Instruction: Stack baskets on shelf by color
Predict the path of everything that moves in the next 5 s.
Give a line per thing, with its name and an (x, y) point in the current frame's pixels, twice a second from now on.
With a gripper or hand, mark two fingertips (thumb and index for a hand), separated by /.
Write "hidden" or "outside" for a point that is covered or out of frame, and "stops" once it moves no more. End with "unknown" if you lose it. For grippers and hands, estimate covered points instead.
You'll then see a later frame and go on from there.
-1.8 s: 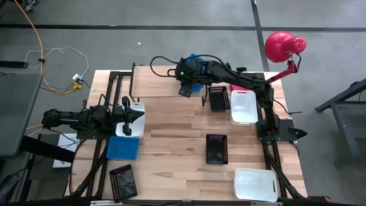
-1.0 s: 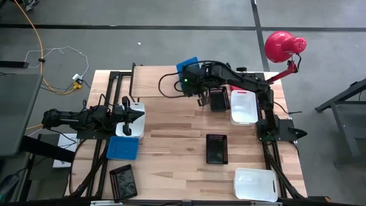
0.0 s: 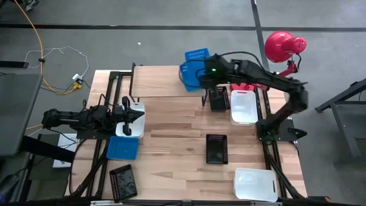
blue perforated basket: (195, 69) (192, 72) (193, 74) (193, 77) stops
hand on the right: outside outside outside outside outside outside outside outside (196, 203)/(198, 195) (195, 204)/(196, 197) (193, 205)/(193, 199)
robot's right gripper: (201, 79)/(201, 79) (197, 82)/(197, 82) (196, 84)/(196, 84) (196, 85)/(195, 82) (197, 83)/(197, 74) (208, 79)/(208, 78) (201, 69)/(201, 69) (178, 74)/(178, 74) (178, 67)/(178, 67) (183, 63)/(183, 63) (174, 68)/(174, 68)

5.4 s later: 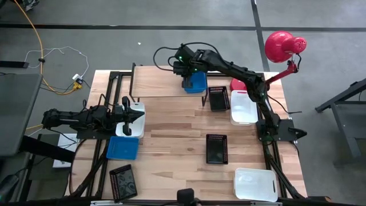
robot's left gripper: (144, 113)/(144, 113) (144, 113)/(144, 113) (144, 113)/(144, 113) (144, 113)/(144, 113) (144, 113)/(144, 113) (142, 110)/(142, 110) (151, 121)/(151, 127) (143, 142)/(145, 149) (138, 146)/(142, 152) (136, 147)/(141, 152) (134, 146)/(138, 151)
robot's right gripper: (181, 73)/(181, 73) (183, 69)/(183, 69) (193, 68)/(193, 68) (212, 91)/(212, 91) (213, 122)/(213, 122) stops

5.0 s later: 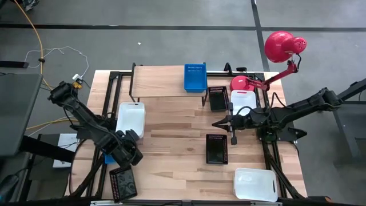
blue plastic basket: (120, 151) (121, 151) (121, 152) (122, 151) (129, 151) (153, 165) (162, 152) (167, 140) (168, 140) (170, 142) (170, 143)
robot's left gripper: (134, 146)/(138, 151) (129, 145)/(135, 149) (131, 146)/(137, 150) (135, 150)/(137, 152) (139, 161)/(139, 161) (152, 162)/(152, 162) (163, 144)/(163, 144) (168, 138)/(168, 138) (169, 146)/(169, 146) (177, 150)/(177, 156) (179, 151)/(182, 159)

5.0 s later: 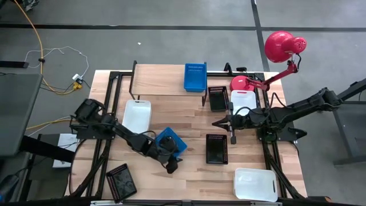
blue perforated basket: (195, 77) (195, 77) (195, 77) (195, 76) (195, 72) (195, 67) (194, 66) (195, 70) (195, 74) stops
blue plastic basket: (170, 143) (171, 143) (178, 132) (183, 90) (191, 77) (195, 70) (194, 70) (194, 72) (195, 76) stops
robot's left gripper: (179, 151)/(182, 159) (178, 152)/(179, 156) (179, 149)/(179, 149) (188, 98)/(188, 98) (198, 88)/(198, 88) (197, 79)/(197, 79) (193, 76)/(193, 76) (194, 83)/(194, 83) (195, 86)/(195, 86) (195, 87)/(195, 87) (196, 87)/(196, 91)

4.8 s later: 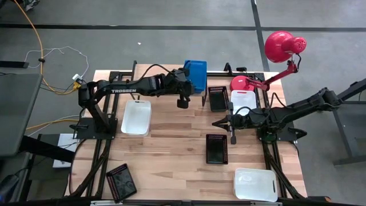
black perforated basket: (218, 98) (218, 98) (218, 98) (218, 98) (218, 98) (218, 98) (218, 98) (218, 98) (218, 98) (220, 99) (216, 117)
robot's left gripper: (195, 87)/(195, 89) (195, 83)/(195, 90) (184, 83)/(184, 87) (166, 110)/(166, 111) (151, 119)/(151, 119) (151, 124)/(151, 124) (153, 129)/(153, 129) stops
robot's right gripper: (212, 124)/(212, 124) (212, 124)/(212, 124) (212, 122)/(212, 122) (212, 123)/(212, 123) (212, 123)/(212, 123) (212, 122)/(212, 122) (213, 118)/(214, 115) (219, 116)/(221, 109) (220, 115)/(221, 109) (220, 113)/(220, 112) (220, 128)/(220, 128)

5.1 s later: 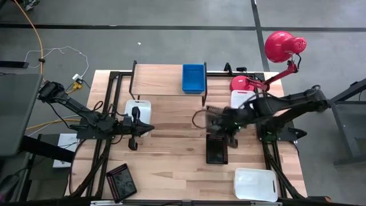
black perforated basket: (215, 120) (178, 115) (172, 102) (169, 89) (169, 82) stops
robot's left gripper: (154, 128)/(154, 128) (146, 137)/(146, 137) (144, 135)/(144, 135) stops
robot's right gripper: (218, 133)/(218, 133) (185, 134)/(185, 134) (166, 110)/(166, 110) (167, 100)/(167, 100) (169, 97)/(169, 97) (170, 95)/(170, 95) (169, 95)/(169, 89) (183, 105)/(182, 99) (204, 125)/(203, 119) (217, 134)/(218, 129) (215, 136)/(215, 131)

